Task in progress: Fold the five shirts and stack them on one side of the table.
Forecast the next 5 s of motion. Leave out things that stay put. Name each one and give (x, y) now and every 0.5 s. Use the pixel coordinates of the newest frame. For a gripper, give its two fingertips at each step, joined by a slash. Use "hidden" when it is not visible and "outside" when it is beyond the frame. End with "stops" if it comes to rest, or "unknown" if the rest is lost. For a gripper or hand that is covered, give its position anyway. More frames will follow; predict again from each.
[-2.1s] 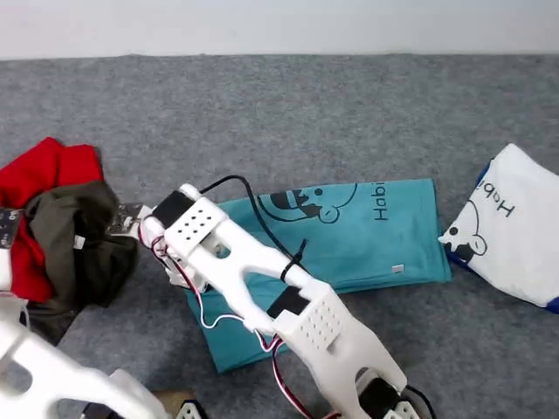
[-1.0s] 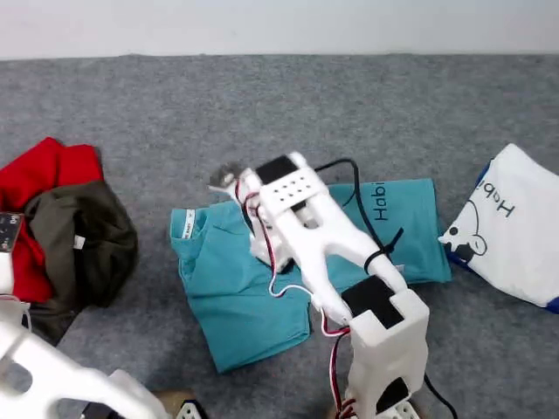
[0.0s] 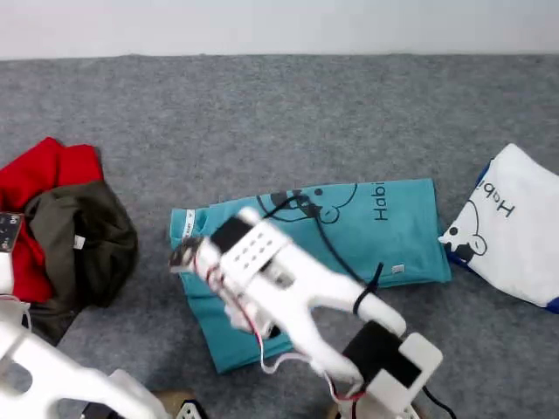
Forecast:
teal printed shirt: (301, 260) (301, 260) (302, 257) (306, 251) (312, 243) stops
right gripper: (261, 337)/(278, 325) (231, 359)/(242, 346) (231, 340)/(236, 335) (232, 300)/(238, 295) (245, 253)/(251, 248) (248, 236)/(256, 230) (233, 267)/(245, 259) (239, 243)/(251, 234) (288, 231)/(301, 225) (374, 218)/(395, 210) (395, 225)/(421, 210)

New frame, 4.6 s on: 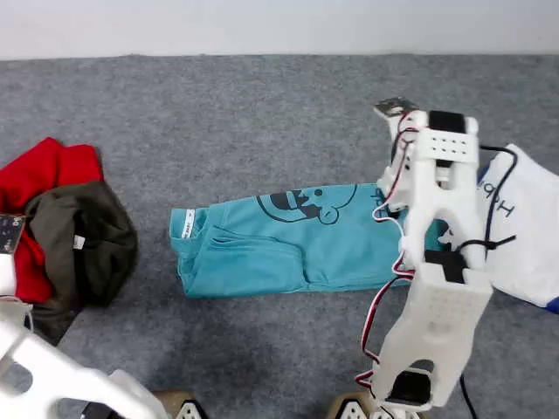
teal printed shirt: (312, 242) (312, 242) (312, 242) (310, 241) (293, 240) (262, 239) (249, 241) (245, 245) (242, 246) stops
left gripper: (12, 331)/(23, 333) (12, 331)/(23, 333) (14, 329)/(25, 331) (18, 326)/(29, 328) (23, 326)/(33, 327) (29, 329)/(39, 330) (32, 331)/(42, 332) stops
right gripper: (393, 216)/(416, 206) (396, 227)/(422, 211) (399, 235)/(421, 220) (396, 231)/(404, 227) (355, 211)/(362, 207) (281, 208)/(288, 203) (233, 229)/(239, 224) (203, 254)/(208, 248) (235, 254)/(242, 248) (213, 281)/(219, 275) (201, 274)/(207, 267)

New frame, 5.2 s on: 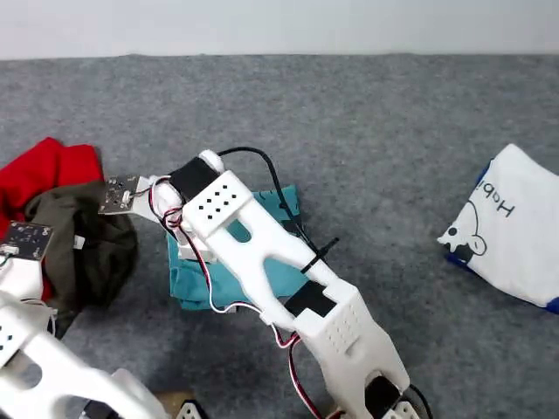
teal printed shirt: (238, 249) (237, 250) (235, 251) (235, 251) (235, 251) (250, 248) (287, 240) (312, 228) (289, 202) stops
left gripper: (34, 332)/(45, 333) (25, 338)/(36, 340) (25, 338)/(36, 340) (25, 338)/(36, 340) (25, 338)/(35, 340) (25, 338)/(35, 340) (25, 338)/(36, 340) (25, 338)/(36, 340) (25, 338)/(36, 340) (28, 340)/(38, 341) (31, 341)/(42, 343)
right gripper: (205, 263)/(211, 256) (179, 298)/(184, 291) (196, 239)/(202, 232) (219, 222)/(226, 215) (246, 214)/(257, 203) (283, 213)/(297, 199) (326, 207)/(336, 198) (350, 199)/(355, 193) (293, 180)/(294, 173) (291, 178)/(294, 163) (285, 176)/(296, 165)

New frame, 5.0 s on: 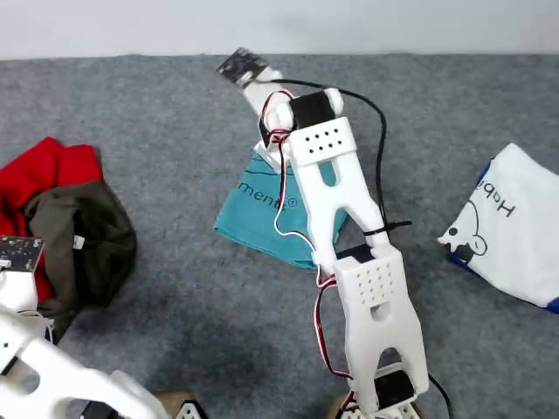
teal printed shirt: (289, 202) (290, 202) (290, 202) (291, 202) (301, 201) (328, 197) (383, 186) (438, 175) (476, 182) (495, 210) (504, 221)
left gripper: (31, 341)/(42, 343) (31, 341)/(41, 342) (30, 340)/(40, 342) (29, 340)/(39, 341) (29, 340)/(39, 341) (31, 338)/(41, 340) (35, 335)/(45, 337) (39, 331)/(50, 333) stops
right gripper: (285, 176)/(296, 165) (290, 185)/(306, 178) (296, 194)/(316, 192) (301, 203)/(327, 205) (319, 199)/(333, 200) (350, 190)/(357, 190) (399, 173)/(406, 175) (448, 157)/(455, 159) (493, 159)/(500, 162) (531, 192)/(538, 196) (539, 203)/(548, 208)

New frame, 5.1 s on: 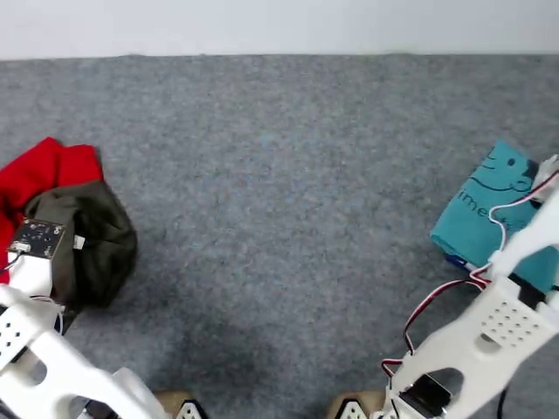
dark olive shirt: (77, 257) (77, 257) (77, 257) (77, 257) (77, 257) (77, 254) (106, 230) (150, 229) (192, 243) (181, 248) (167, 253)
left gripper: (41, 330)/(52, 332) (43, 331)/(53, 333) (24, 322)/(37, 325) (31, 289)/(50, 294) (45, 251)/(72, 258) (51, 238)/(58, 241) (91, 201)/(98, 204) (137, 217)/(144, 221) (163, 259)/(169, 264) (91, 266)/(98, 270) (49, 292)/(56, 294)
right gripper: (539, 204)/(548, 209) (543, 221)/(557, 230) (513, 219)/(529, 224) (466, 240)/(482, 243) (416, 267)/(431, 269) (416, 267)/(431, 269) (416, 267)/(431, 269) (415, 267)/(430, 269) (404, 267)/(420, 267) (343, 271)/(361, 266) (254, 293)/(270, 281)

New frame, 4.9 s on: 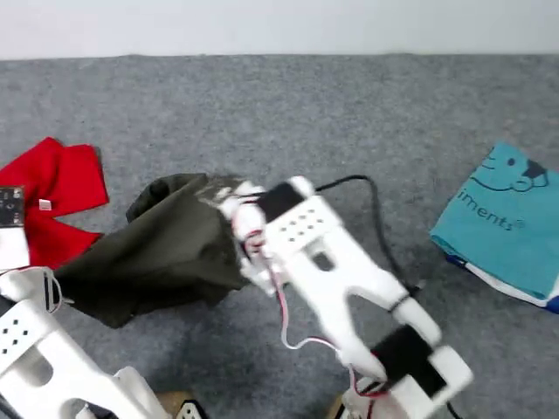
dark olive shirt: (167, 253) (166, 254) (170, 255) (192, 254) (214, 254) (227, 252) (235, 249) (242, 246) stops
left gripper: (49, 292)/(56, 294) (49, 294)/(60, 297) (52, 295)/(80, 300) (75, 274)/(103, 279) (98, 252)/(127, 257) (121, 242)/(148, 248) (142, 239)/(167, 246) (164, 236)/(186, 245) (157, 230)/(177, 241) (147, 262)/(167, 285) (161, 290)/(183, 318)
right gripper: (267, 292)/(283, 280) (212, 295)/(230, 279) (216, 278)/(231, 263) (267, 260)/(278, 249) (318, 242)/(326, 235) (346, 230)/(352, 224) (357, 221)/(363, 216) (368, 212)/(375, 207) (370, 203)/(376, 198) (369, 205)/(375, 200) (368, 209)/(374, 203)

